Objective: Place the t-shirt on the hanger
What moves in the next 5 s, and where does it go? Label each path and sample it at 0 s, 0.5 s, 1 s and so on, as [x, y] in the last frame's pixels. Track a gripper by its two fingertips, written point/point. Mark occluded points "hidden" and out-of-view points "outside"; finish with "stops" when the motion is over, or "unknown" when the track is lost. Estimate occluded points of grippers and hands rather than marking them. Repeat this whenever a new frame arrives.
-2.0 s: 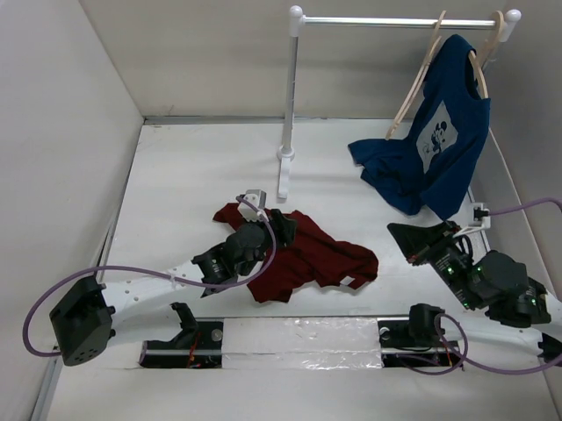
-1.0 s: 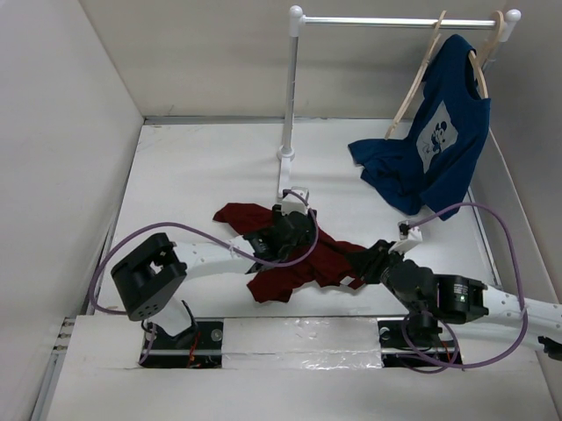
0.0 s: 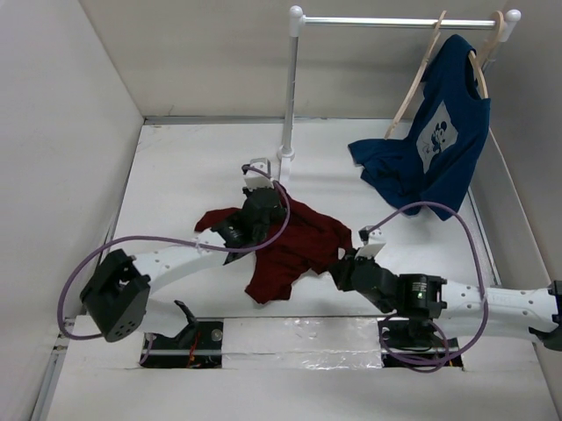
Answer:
robot's left gripper: [274, 189]/[274, 189] [264, 165]/[264, 165] [262, 165]/[273, 164] [287, 234]/[300, 237] [276, 268]/[292, 271] [275, 268]/[275, 268] [262, 252]/[271, 253] [309, 237]/[314, 239] [324, 228]/[329, 230] [324, 233]/[330, 236] [321, 237]/[321, 237]
robot's right gripper: [328, 263]/[329, 263] [338, 244]/[339, 245] [325, 251]/[335, 254] [327, 253]/[338, 258] [327, 258]/[334, 261] [328, 260]/[328, 260] [316, 266]/[330, 265] [354, 222]/[354, 222] [362, 220]/[366, 222] [357, 219]/[364, 223] [359, 221]/[359, 221]

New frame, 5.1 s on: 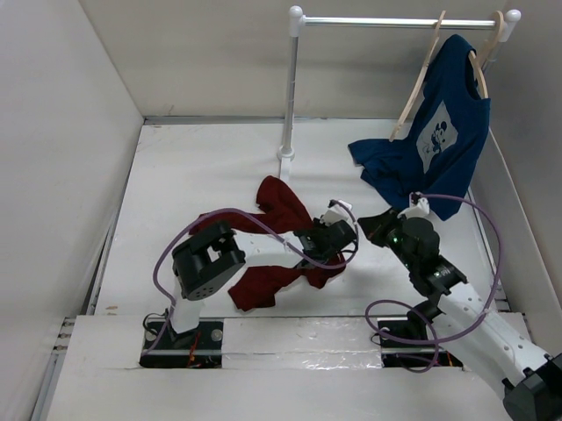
dark red t-shirt: [272, 243] [274, 243] [275, 243] [277, 243] [277, 243] [277, 243] [278, 240] [278, 235] [277, 232] [275, 231] [266, 222]
beige wooden hanger: [416, 84] [418, 84] [419, 84] [421, 84] [428, 81] [431, 90] [389, 155] [361, 206] [357, 219] [348, 218] [325, 207]
robot's left gripper: [320, 237]/[320, 237] [330, 225]/[330, 225] [333, 219]/[333, 219] [334, 223]/[334, 223] [334, 224]/[334, 224] [332, 223]/[332, 223] [316, 198]/[316, 198] [300, 172]/[300, 172] [297, 167]/[297, 167] stops
robot's right gripper: [360, 217]/[360, 217] [396, 141]/[398, 142] [409, 82]/[433, 98] [413, 97]/[420, 101] [425, 92]/[426, 93] [433, 108]/[434, 109] [391, 175]/[392, 175] [375, 228]/[376, 228] [381, 235]/[382, 235] [369, 233]/[370, 233] [349, 229]/[349, 229]

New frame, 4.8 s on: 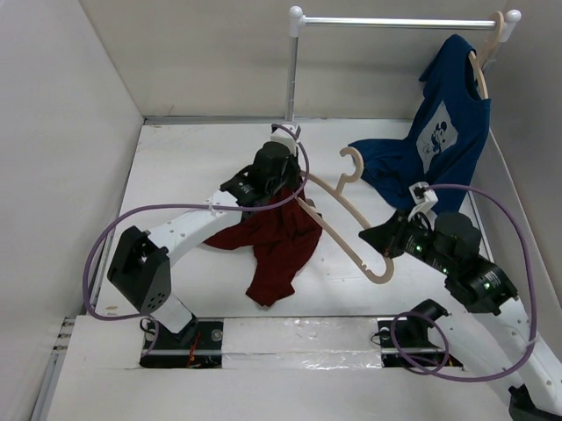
dark red t-shirt: [273, 230] [258, 212] [255, 192] [265, 171] [267, 199] [266, 196] [269, 177] [270, 176] [274, 178] [282, 178] [280, 180]
beige wooden hanger: [342, 215] [304, 198] [303, 196] [328, 179] [317, 200] [281, 178] [277, 155] [279, 156] [285, 160] [296, 158] [293, 164]
robot's left gripper: [299, 168]/[299, 168] [294, 154]/[294, 154] [286, 148]/[286, 148] [274, 113]/[274, 113] [279, 132]/[279, 132] [296, 154]/[296, 154] [283, 163]/[292, 167] [266, 147]/[280, 149] [257, 129]/[274, 124] [211, 123]/[229, 114] [238, 134]/[252, 129]
robot's right gripper: [359, 231]/[360, 231] [327, 218]/[328, 218] [324, 223]/[324, 222] [328, 218]/[329, 217] [341, 236]/[341, 235] [301, 201]/[302, 201] [307, 187]/[308, 186] [313, 187]/[314, 187] [314, 193]/[315, 193] [326, 195]/[327, 194] [325, 198]/[326, 198]

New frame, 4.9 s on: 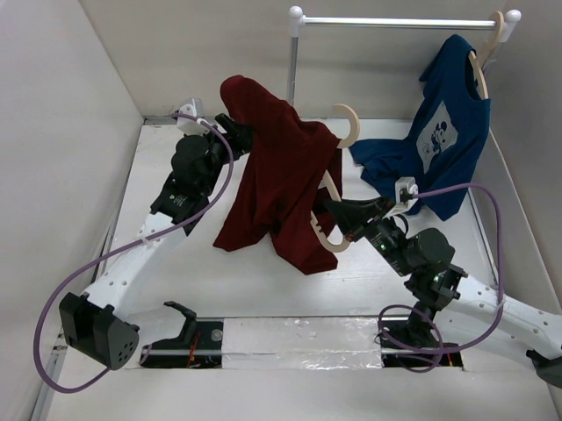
dark red t-shirt: [281, 179] [277, 182] [279, 186] [278, 192] [278, 193] [276, 193] [273, 190] [265, 185] [264, 186] [264, 187] [262, 182]
beige wooden hanger: [295, 163] [287, 168] [287, 166] [286, 171] [286, 175] [284, 176] [277, 175] [267, 169] [266, 171] [266, 173] [265, 166]
robot's left gripper: [232, 132]/[248, 126] [253, 139]/[253, 139] [255, 157]/[255, 157] [287, 162]/[296, 163] [274, 155]/[287, 154] [279, 147]/[292, 145] [285, 143]/[288, 142] [276, 151]/[278, 151] [275, 157]/[277, 156] [276, 158]/[277, 158] [274, 150]/[275, 150]
robot's right gripper: [326, 199]/[327, 198] [319, 199]/[320, 199] [319, 193]/[320, 192] [313, 196]/[314, 195] [314, 200]/[315, 199] [311, 202]/[312, 202] [305, 206]/[306, 205] [308, 208]/[314, 205] [326, 214]/[326, 214] [312, 234]/[324, 229] [311, 235]/[311, 235]

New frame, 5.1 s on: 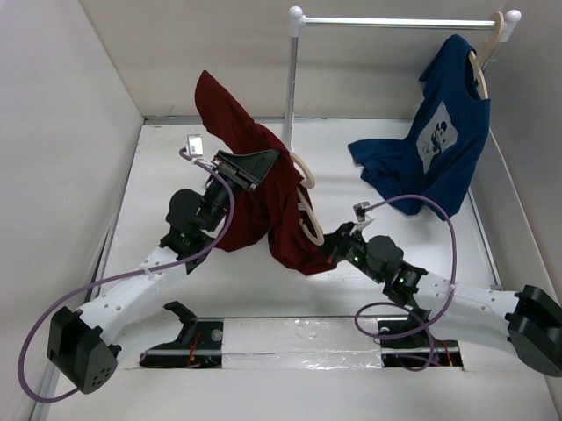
dark red t-shirt: [262, 181] [260, 175] [274, 197] [277, 211] [281, 224] [283, 236] [281, 238] [278, 236] stops
beige wooden hanger: [265, 164] [261, 149] [271, 171] [274, 186] [277, 200] [279, 213] [277, 216] [282, 220] [286, 222] stops
robot's left gripper: [273, 148]/[274, 147] [269, 132]/[271, 132] [280, 160]/[281, 160] [276, 192]/[276, 192] [280, 203]/[281, 202] [282, 204]/[283, 203] [280, 205]/[281, 204] [255, 181]/[268, 175] [234, 163]/[249, 152] [239, 159]/[249, 145] [247, 151]/[247, 151]
robot's right gripper: [311, 236]/[311, 236] [317, 248]/[317, 248] [312, 233]/[312, 233] [299, 257]/[301, 256] [300, 246]/[300, 246] [291, 236]/[297, 234] [290, 245]/[294, 244] [297, 245]/[297, 245] [300, 247]/[301, 247] stops

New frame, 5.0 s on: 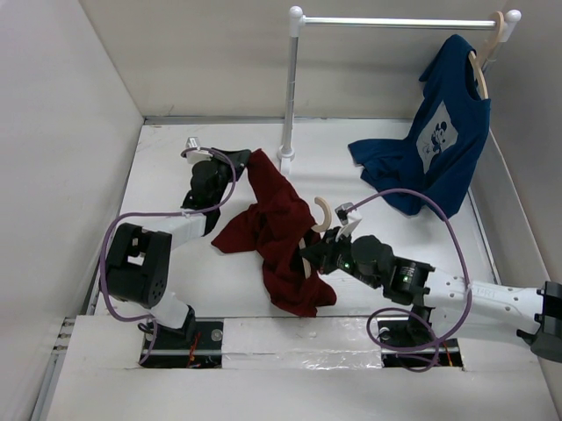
dark red t-shirt: [277, 235] [274, 229] [275, 223] [300, 220] [329, 210] [362, 183] [386, 149] [397, 144] [400, 141] [406, 139] [409, 140]
beige wooden hanger: [287, 223] [286, 226] [300, 222] [325, 202] [363, 171] [393, 130] [431, 90] [443, 80] [448, 75] [454, 77] [458, 77]
robot's left gripper: [246, 150]/[246, 150] [222, 120]/[222, 120] [216, 109]/[216, 109] [217, 109]/[217, 109] [229, 152]/[238, 146] [245, 177]/[245, 177] [252, 195]/[255, 195] [252, 196]/[256, 196] [252, 196]/[256, 197] [250, 195]/[257, 196] [243, 194]/[257, 195]
robot's right gripper: [301, 248]/[302, 248] [306, 258]/[306, 258] [318, 246]/[318, 246] [352, 211]/[352, 211] [376, 184]/[377, 184] [397, 127]/[397, 127] [434, 86]/[434, 86] [451, 78]/[452, 78] [454, 71]/[454, 71] [456, 71]/[470, 84] [440, 85]/[460, 99]

